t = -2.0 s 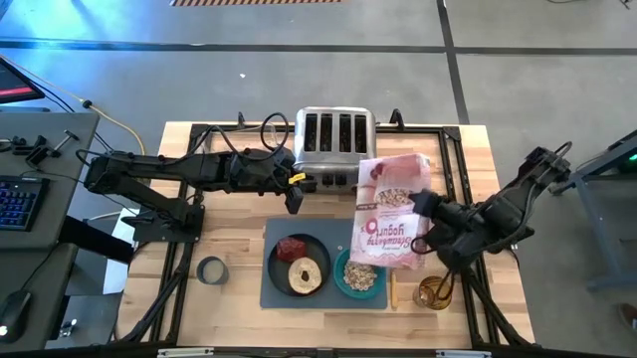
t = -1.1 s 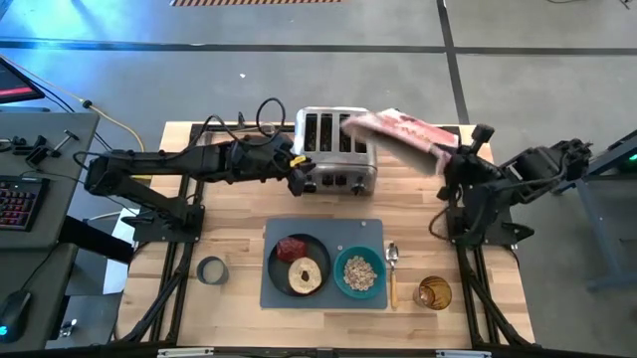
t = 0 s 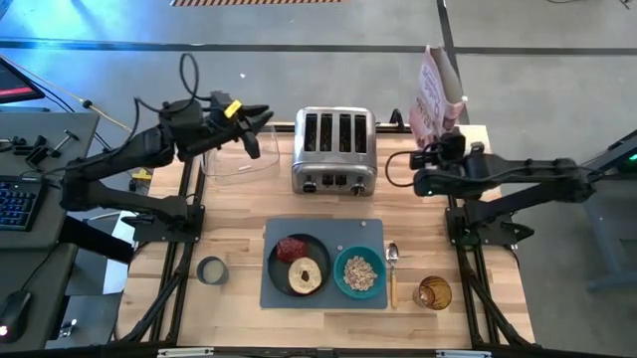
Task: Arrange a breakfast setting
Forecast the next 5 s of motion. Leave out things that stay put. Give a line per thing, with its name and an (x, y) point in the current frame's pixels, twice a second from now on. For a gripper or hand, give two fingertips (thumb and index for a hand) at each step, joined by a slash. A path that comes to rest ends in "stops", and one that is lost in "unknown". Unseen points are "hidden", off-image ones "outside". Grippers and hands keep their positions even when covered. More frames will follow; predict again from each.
pink cereal bag: (435, 102) (424, 122) (419, 131) (417, 134) stops
robot's left gripper: (270, 107)/(274, 111) (254, 102)/(259, 107) (255, 104)/(259, 108) (259, 136)/(263, 141) (259, 160)/(260, 165) (257, 175)/(258, 179) (256, 182)/(257, 186) (257, 185)/(257, 190) (257, 189)/(258, 194) (257, 186)/(257, 190) (255, 181)/(256, 185)
robot's right gripper: (434, 137)/(434, 137) (419, 154)/(419, 154) (418, 164)/(418, 164) (412, 167)/(412, 167) (410, 173)/(412, 173) (404, 179)/(413, 179) (411, 177)/(423, 176) (409, 161)/(421, 157) (446, 124)/(458, 121) (466, 130)/(476, 127) (439, 153)/(448, 148)

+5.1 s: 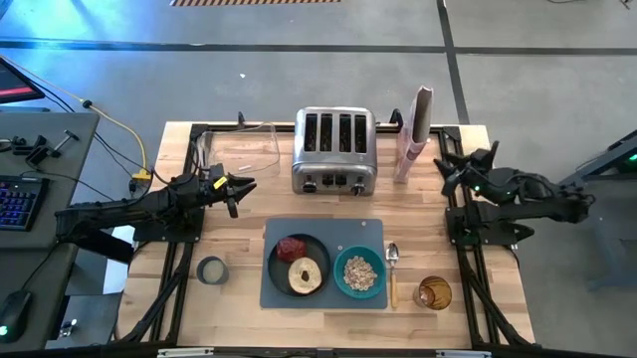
robot's left gripper: (255, 181)/(256, 185) (255, 181)/(256, 185) (255, 181)/(256, 185) (255, 181)/(256, 185) (255, 181)/(256, 185) (255, 181)/(256, 185) (255, 181)/(256, 185) (251, 187)/(252, 191) (250, 193)/(249, 198) stops
robot's right gripper: (434, 159)/(441, 154) (419, 183)/(421, 175) (406, 203)/(405, 194) (402, 212)/(400, 202) (401, 212)/(400, 201) (402, 211)/(400, 202) (401, 205)/(400, 196) stops

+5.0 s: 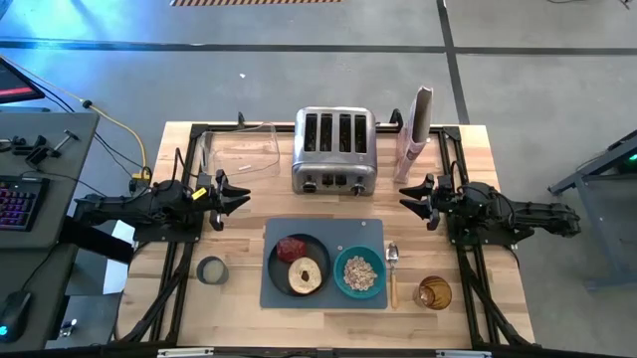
black computer mouse: (13, 316) (13, 316) (13, 317) (12, 320) (14, 321) (14, 321) (16, 321) (19, 320) (16, 318) (16, 309) (3, 304)
gloved hand: outside outside (1, 315)/(13, 299) (0, 318)/(11, 302) (1, 319)/(13, 303) (1, 319)/(13, 303) (2, 318)/(15, 303) (3, 316)/(17, 302) (1, 315)/(12, 299) (1, 306)/(13, 291) (0, 304)/(4, 285)

